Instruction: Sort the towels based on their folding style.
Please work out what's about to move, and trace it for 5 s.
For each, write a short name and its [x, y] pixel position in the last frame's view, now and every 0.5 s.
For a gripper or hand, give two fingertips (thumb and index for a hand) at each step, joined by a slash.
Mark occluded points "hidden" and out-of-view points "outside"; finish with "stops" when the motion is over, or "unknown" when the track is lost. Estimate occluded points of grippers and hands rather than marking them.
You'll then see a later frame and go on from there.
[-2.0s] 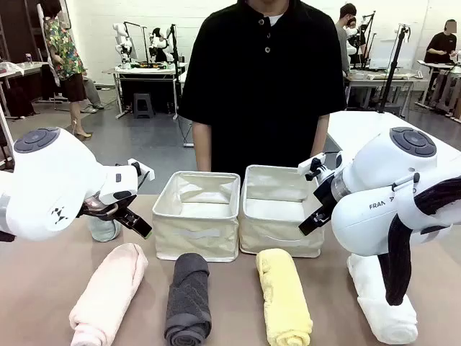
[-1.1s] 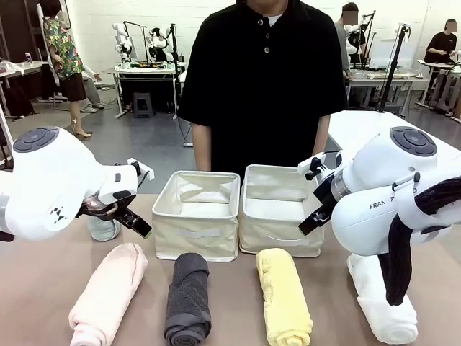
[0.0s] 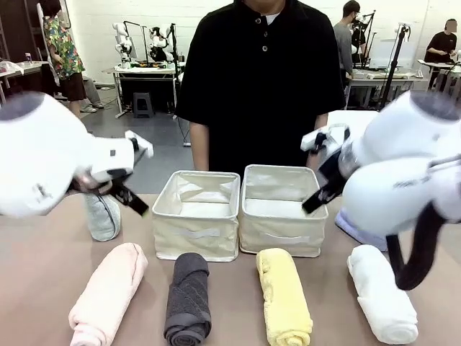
pink rolled towel: [109, 296] [109, 296] [109, 296] [109, 296] [109, 296] [109, 296] [109, 296] [109, 296] [106, 292] [102, 287] [161, 258]
hand on the left: outside outside outside outside outside outside [228, 153]/[226, 164] [171, 198]/[157, 210] [142, 244]/[115, 263] [125, 262]/[95, 288] [178, 237]/[162, 257]
robot's left gripper: [145, 212]/[122, 194] [121, 121]/[90, 97] [122, 125]/[91, 102] [74, 96]/[70, 95] outside/[0, 102] outside outside outside stops
robot's right gripper: [331, 192]/[306, 209] [378, 103]/[340, 127] [379, 105]/[341, 129] [402, 109]/[377, 114] outside outside outside stops

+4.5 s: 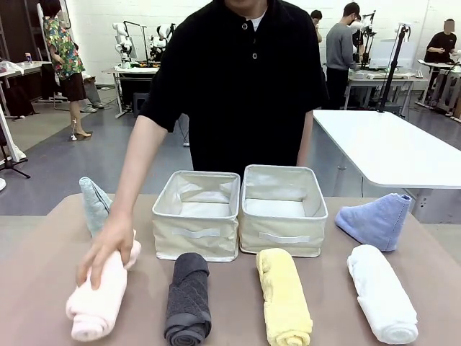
pink rolled towel: [102, 287] [161, 258] [219, 228] [278, 199] stops
hand on the left: [125, 262]/[95, 288] [178, 237]/[162, 257] [230, 212]/[229, 227] [282, 187]/[296, 197] [280, 188]/[291, 197] [244, 152]/[241, 159] outside outside outside outside outside
robot's left gripper: outside outside [22, 115]/[26, 111] [65, 129]/[55, 121] [65, 129]/[55, 121] [77, 133]/[62, 125] [63, 131]/[52, 123] [66, 133]/[44, 128] [77, 158]/[42, 157] [73, 151]/[37, 149] [92, 171]/[60, 170]

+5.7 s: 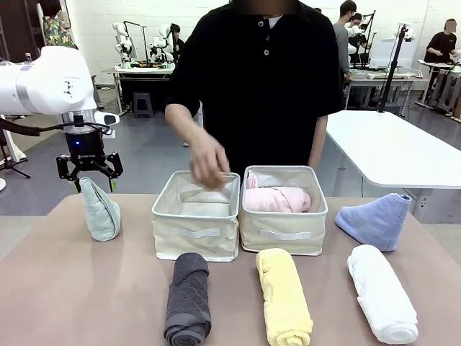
dark gray rolled towel: [189, 301] [189, 301] [201, 287] [232, 253] [264, 219] [282, 201] [281, 208] [280, 212] stops
mint triangular folded towel: [101, 212] [102, 212] [89, 206] [55, 190] [22, 174] [13, 158] [42, 141] [83, 132] [120, 135] [131, 143] [155, 159]
hand on the left: [228, 172]/[220, 187] [217, 246]/[189, 267] [221, 277]/[188, 300] [248, 243]/[232, 263] [274, 210]/[277, 226] [289, 189]/[302, 202] [284, 188]/[298, 198] [261, 177]/[268, 186] [230, 162]/[225, 170] outside outside
robot's left gripper: [108, 193]/[86, 195] [103, 195]/[90, 196] [97, 196]/[90, 196] [50, 182]/[43, 181] outside outside outside [55, 95]/[57, 91] [95, 101]/[99, 97] [106, 106]/[110, 102] [156, 133]/[159, 129]

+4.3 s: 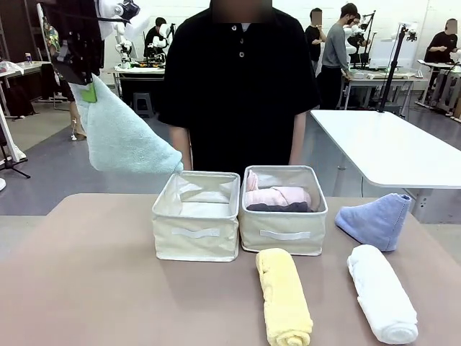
yellow rolled towel: [284, 298] [284, 298] [284, 298] [284, 298] [284, 298] [284, 298] [284, 290] [285, 246] [287, 203] [284, 197] [280, 215]
mint triangular folded towel: [121, 136] [146, 152] [170, 168] [181, 177] [184, 181] [189, 194] [186, 205] [185, 207] stops
hand on the right: outside outside outside outside outside [316, 173]/[320, 188] [265, 233]/[279, 266] [274, 206]/[280, 232] [284, 179]/[281, 198] [284, 184]/[281, 203] [278, 205]/[280, 221]
robot's left gripper: [93, 100]/[97, 97] [142, 121]/[145, 117] [161, 140]/[164, 136] [164, 145]/[167, 142] [167, 150]/[170, 147] [176, 165]/[178, 162] [171, 182]/[174, 180] [176, 195]/[179, 193] [174, 201]/[176, 198] [173, 202]/[181, 192] [172, 205]/[181, 193]

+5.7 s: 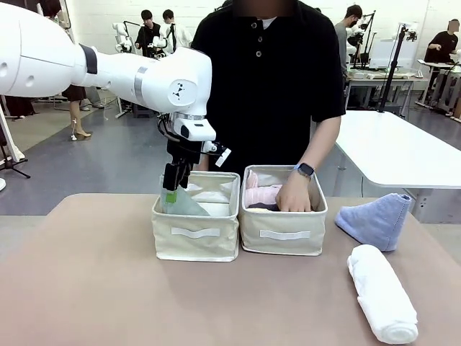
white rolled towel: [382, 294] [382, 294] [382, 294] [382, 294] [382, 294] [382, 294] [382, 294] [383, 294] [383, 294] [383, 294] [342, 210]
hand on the right: [277, 203]/[283, 217] [285, 172]/[294, 177] outside outside outside outside outside outside outside [351, 280]/[405, 295] [334, 195]/[364, 221]
robot's left gripper: [171, 201]/[183, 188] [138, 146]/[155, 129] [85, 157]/[102, 140] [86, 156]/[103, 139] [79, 147]/[100, 132] outside/[22, 78] outside stops
robot's right gripper: outside outside outside outside outside outside outside outside [400, 168]/[405, 188] outside outside

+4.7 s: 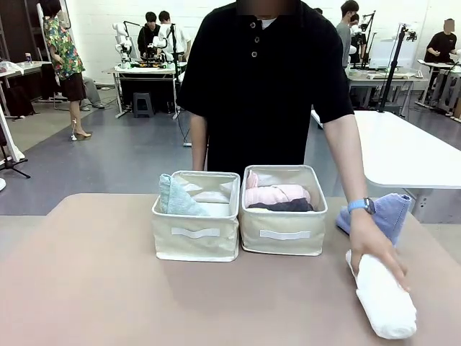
white rolled towel: [382, 289] [316, 158] [282, 189] stops
hand on the right: [355, 275]/[408, 291] [320, 143]/[335, 174] [274, 190]/[289, 202] [273, 169]/[281, 172] outside outside outside outside outside outside outside
robot's right gripper: outside outside [445, 173]/[440, 190] [434, 177]/[429, 191] [433, 174]/[425, 189] [423, 178]/[404, 196] [417, 193]/[397, 206] [407, 202]/[387, 212] [396, 206]/[381, 213] [388, 210]/[384, 213] [388, 210]/[384, 212]

